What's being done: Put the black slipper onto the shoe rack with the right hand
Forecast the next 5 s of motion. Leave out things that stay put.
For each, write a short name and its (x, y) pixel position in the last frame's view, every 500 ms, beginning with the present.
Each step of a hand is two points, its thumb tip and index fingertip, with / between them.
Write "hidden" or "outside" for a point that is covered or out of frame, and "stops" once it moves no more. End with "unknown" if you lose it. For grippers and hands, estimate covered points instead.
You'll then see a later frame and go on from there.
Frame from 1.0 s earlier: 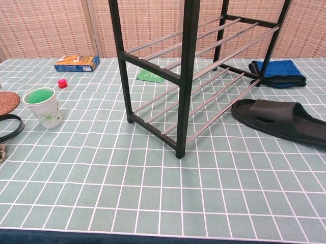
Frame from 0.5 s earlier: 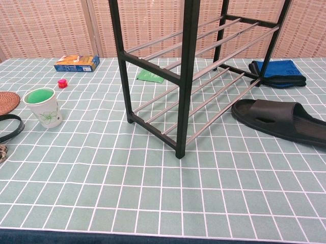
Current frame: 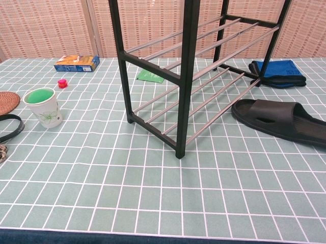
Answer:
black slipper: (288, 124) (288, 124) (288, 124) (288, 124) (288, 124) (288, 123) (288, 121) (290, 114) (293, 106) (281, 96) (269, 90)
five-fingered robot hand: outside outside outside (323, 148)/(311, 103) (321, 149)/(308, 107) (318, 149)/(307, 112) (319, 144)/(309, 110) (324, 137)/(314, 104) (325, 128)/(318, 96) (309, 117)/(302, 85) (292, 110)/(287, 78)

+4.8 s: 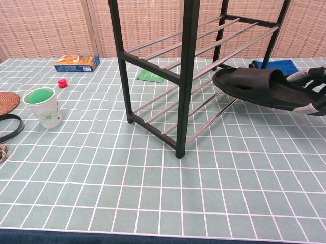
black slipper: (269, 91) (268, 88) (267, 84) (256, 78) (247, 76) (242, 76) (239, 78) stops
five-fingered robot hand: (293, 111)/(287, 79) (289, 110)/(287, 77) (284, 105)/(285, 74) (272, 98)/(274, 70) (261, 94)/(264, 68) (255, 94)/(257, 69) (252, 95)/(253, 72) (252, 97)/(253, 70) (258, 98)/(259, 59) outside outside

